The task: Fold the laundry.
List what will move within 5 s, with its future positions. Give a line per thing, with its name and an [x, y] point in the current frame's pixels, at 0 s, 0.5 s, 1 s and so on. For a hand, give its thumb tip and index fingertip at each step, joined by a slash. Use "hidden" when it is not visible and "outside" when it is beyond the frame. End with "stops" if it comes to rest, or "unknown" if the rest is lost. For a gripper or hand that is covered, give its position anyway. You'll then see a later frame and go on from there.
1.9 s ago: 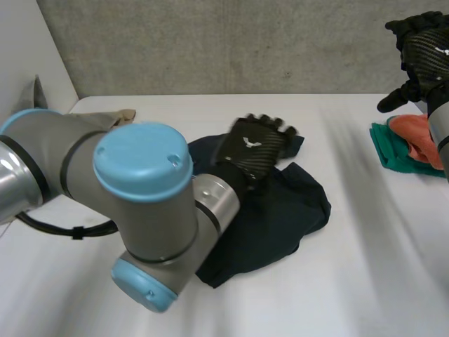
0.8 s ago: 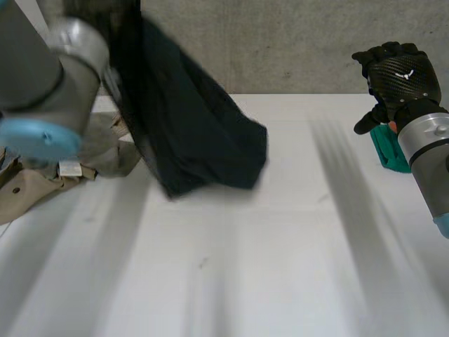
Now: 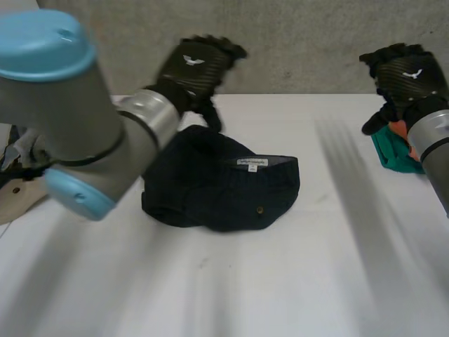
dark navy shorts: [216, 183] [215, 177] [215, 171] [214, 165] [215, 167] [216, 168] [220, 81] [225, 150] [230, 179] [229, 179] [219, 158]
left robot hand: [216, 128]/[244, 54] [199, 145]/[222, 86] [182, 162]/[199, 119] [166, 179]/[177, 151] [166, 141]/[178, 118] [167, 102]/[179, 86] [175, 74]/[189, 52] [181, 171]/[202, 147] [148, 239]/[164, 184] [151, 241]/[163, 191] [130, 160]/[140, 137]
right robot hand: [366, 130]/[361, 58] [319, 125]/[311, 69] [272, 121]/[261, 79] [226, 116]/[211, 90] [251, 116]/[239, 94] [276, 116]/[266, 98] [299, 86]/[291, 59] [294, 165]/[284, 139] [305, 190]/[290, 163] [295, 191]/[279, 170] [324, 157]/[311, 135]

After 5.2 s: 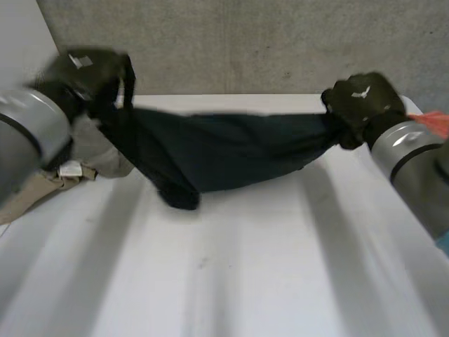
dark navy shorts: [214, 147] [235, 158] [240, 159] [242, 166] [242, 170] [242, 157] [242, 152] [242, 188] [246, 107] [246, 92] [242, 181]
left robot hand: [118, 121]/[128, 110] [137, 97]/[146, 88] [154, 151]/[164, 138] [149, 196]/[167, 163] [150, 228]/[169, 183] [163, 220]/[177, 190] [146, 177]/[159, 161] [145, 187]/[160, 173] outside outside [131, 194]/[138, 182]
right robot hand: [341, 140]/[328, 116] [324, 123]/[315, 103] [314, 173]/[302, 149] [323, 199]/[305, 158] [318, 204]/[298, 171] [306, 158]/[292, 141] [327, 159]/[312, 138] [340, 204]/[324, 182] outside outside [320, 185]/[307, 121]

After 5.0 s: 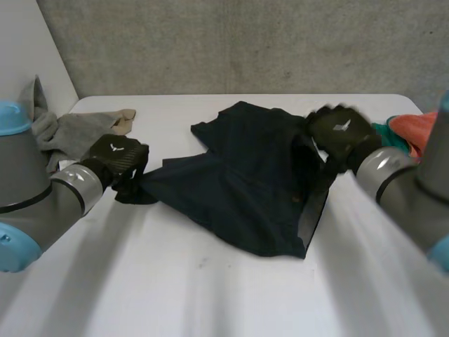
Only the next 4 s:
dark navy shorts: [242, 181] [242, 181] [242, 161] [244, 175] [243, 174] [246, 186] [253, 216] [255, 223] [254, 214]
left robot hand: [131, 194]/[138, 182] [128, 191]/[135, 180] [124, 199]/[131, 190] [134, 198]/[142, 187] [134, 187]/[142, 177] [138, 196]/[148, 186] [147, 228]/[159, 216] [154, 221]/[168, 207] [161, 188]/[175, 173]
right robot hand: [320, 185]/[307, 121] [318, 165]/[313, 120] [361, 117]/[384, 64] [349, 152]/[351, 101] [319, 214]/[305, 176] [309, 240]/[294, 216] [344, 248]/[322, 222] [344, 269]/[324, 240] [321, 298]/[307, 267]

